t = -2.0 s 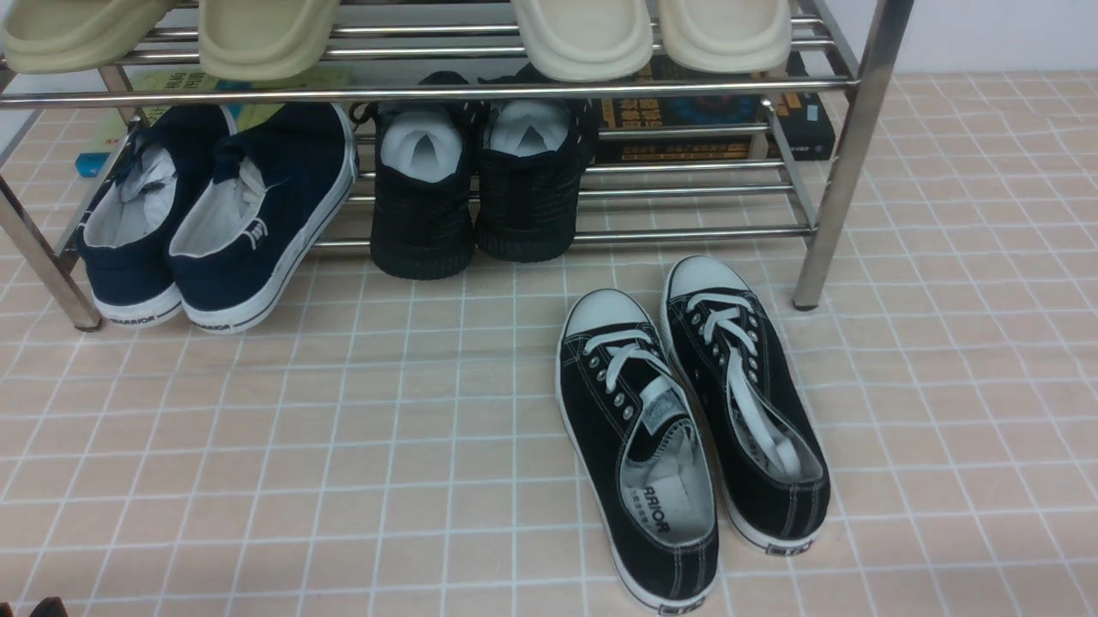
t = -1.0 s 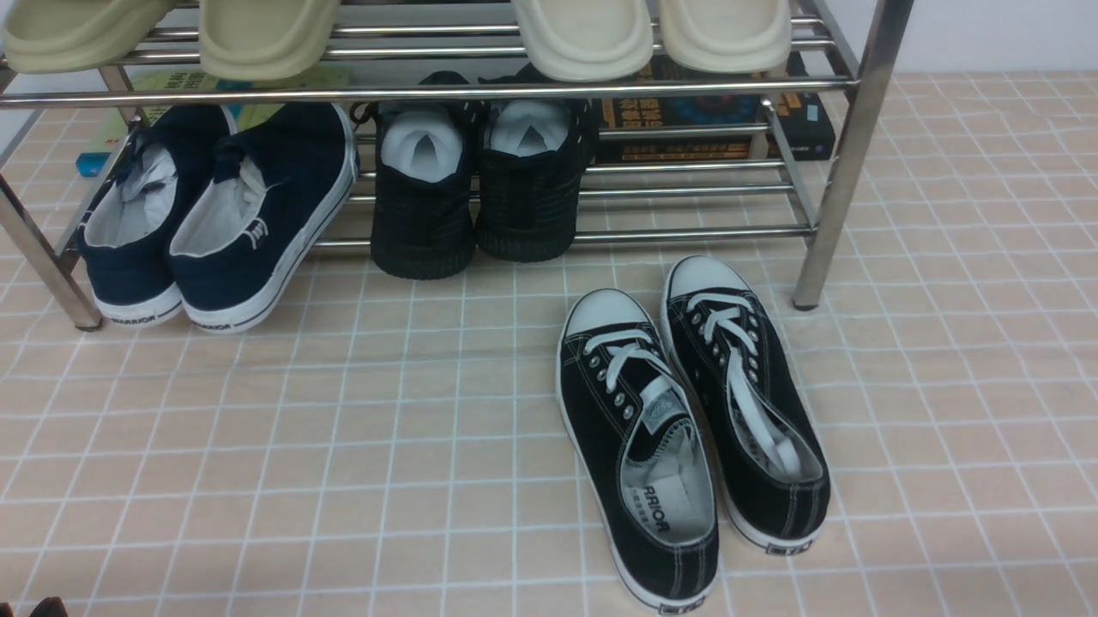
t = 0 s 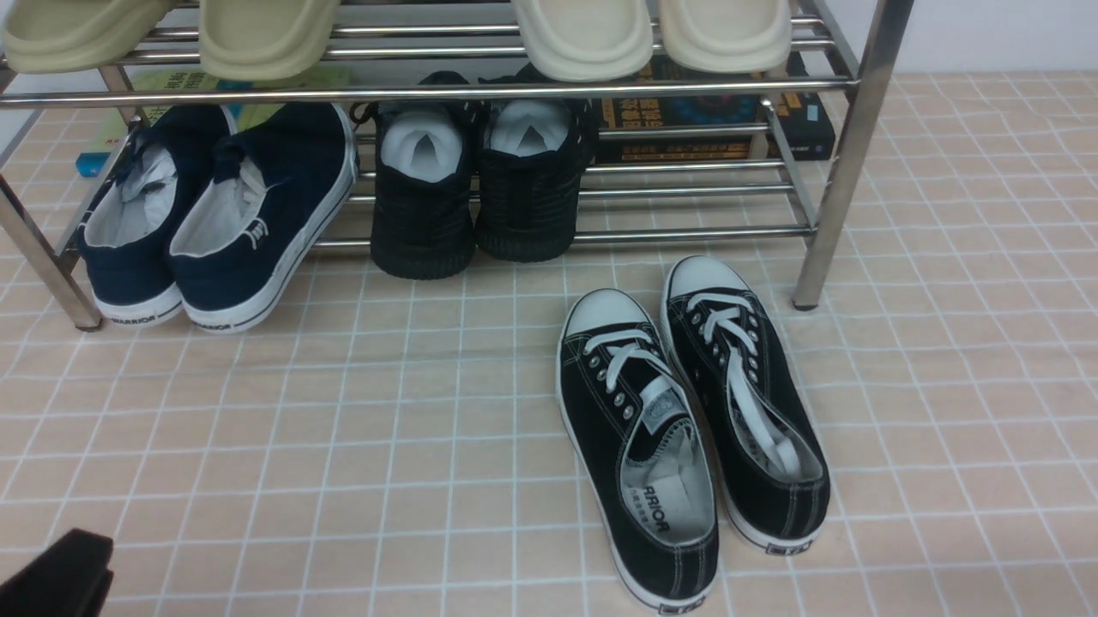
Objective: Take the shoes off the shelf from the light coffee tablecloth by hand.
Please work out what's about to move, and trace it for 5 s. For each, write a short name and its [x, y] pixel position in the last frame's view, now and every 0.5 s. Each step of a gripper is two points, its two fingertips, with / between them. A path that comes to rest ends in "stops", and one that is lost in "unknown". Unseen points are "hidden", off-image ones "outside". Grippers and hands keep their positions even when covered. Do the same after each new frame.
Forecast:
navy slip-on shoe: [154, 211] [154, 211] [154, 211] [154, 211] [154, 211] [154, 211] [154, 211] [152, 208] [80, 214] [41, 321] [50, 419]
robot's left gripper: [88, 575]/[89, 547] [2, 509]/outside [0, 373]/[0, 373] [130, 379]/[130, 379] [31, 305]/[33, 304] [28, 210]/[45, 199] [49, 254]/[95, 226] [89, 267]/[102, 258] [12, 272]/[18, 268] outside outside

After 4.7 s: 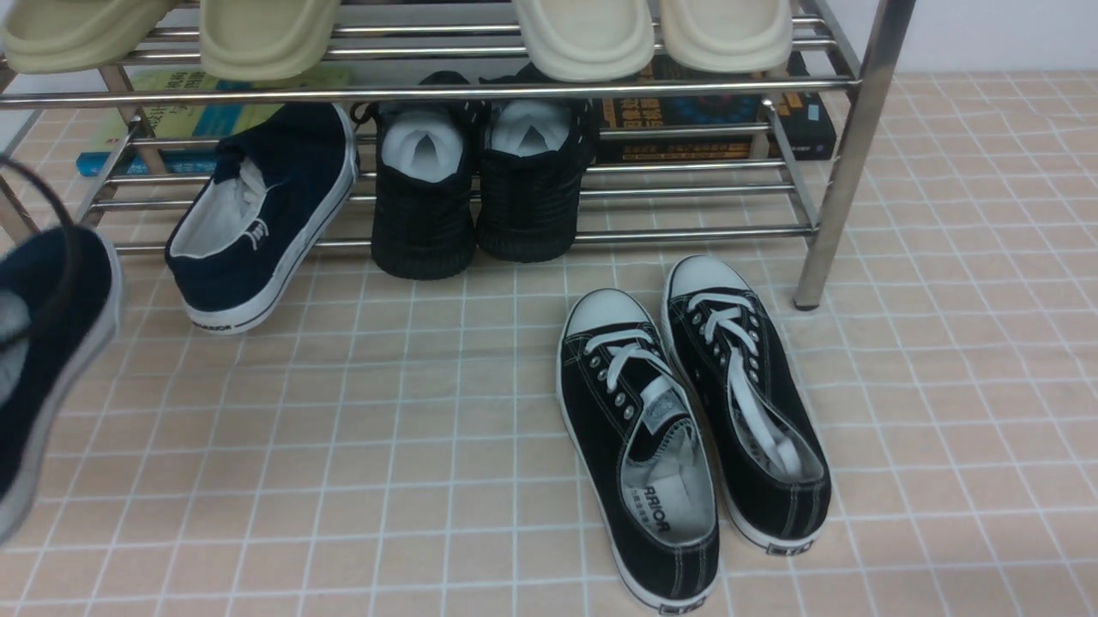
navy slip-on shoe: [31, 374] [63, 449] [103, 466] stops
navy slip-on shoe: [263, 214] [263, 214] [263, 214] [263, 214] [263, 214] [263, 214] [263, 214] [263, 214] [263, 206] [216, 218] [189, 327]
robot's left gripper: outside outside [12, 528]/[18, 523] [8, 532]/[20, 525] outside outside [100, 224]/[136, 211] [151, 257]/[204, 236] [212, 287]/[221, 283] [170, 282]/[175, 280] [135, 412]/[140, 410]

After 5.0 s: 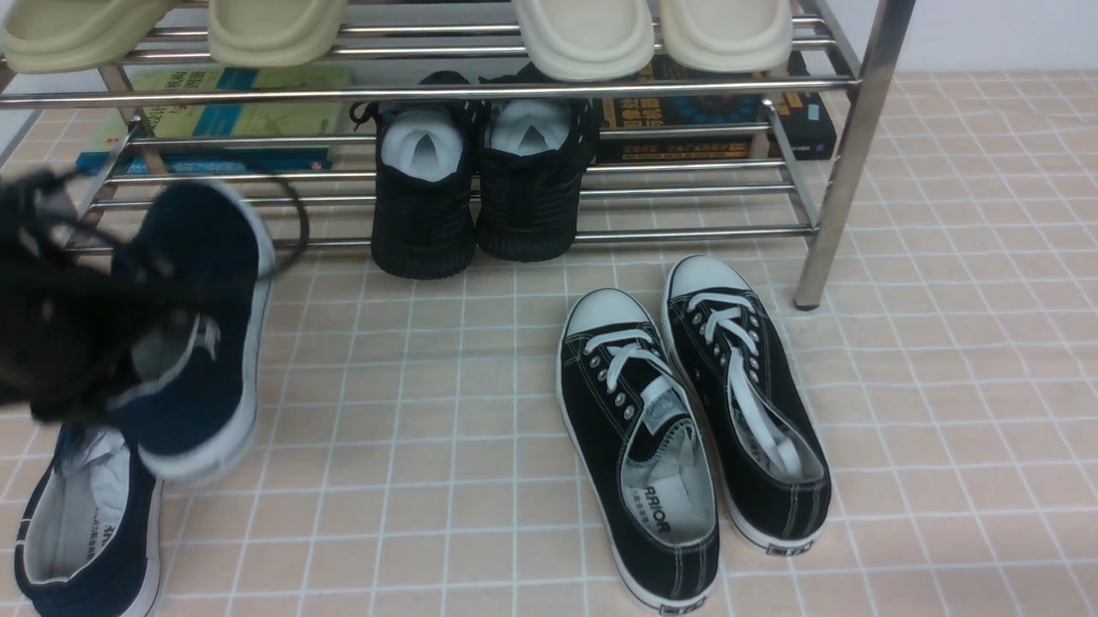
navy slip-on shoe: [189, 327] [214, 385] [229, 419] [232, 432] [238, 456] stops
robot's left gripper: [135, 412]/[140, 410] [163, 455]/[168, 453] [162, 496]/[168, 494] [155, 485]/[179, 476] [29, 421]/[56, 415] outside outside outside [13, 605]/[15, 605] outside outside

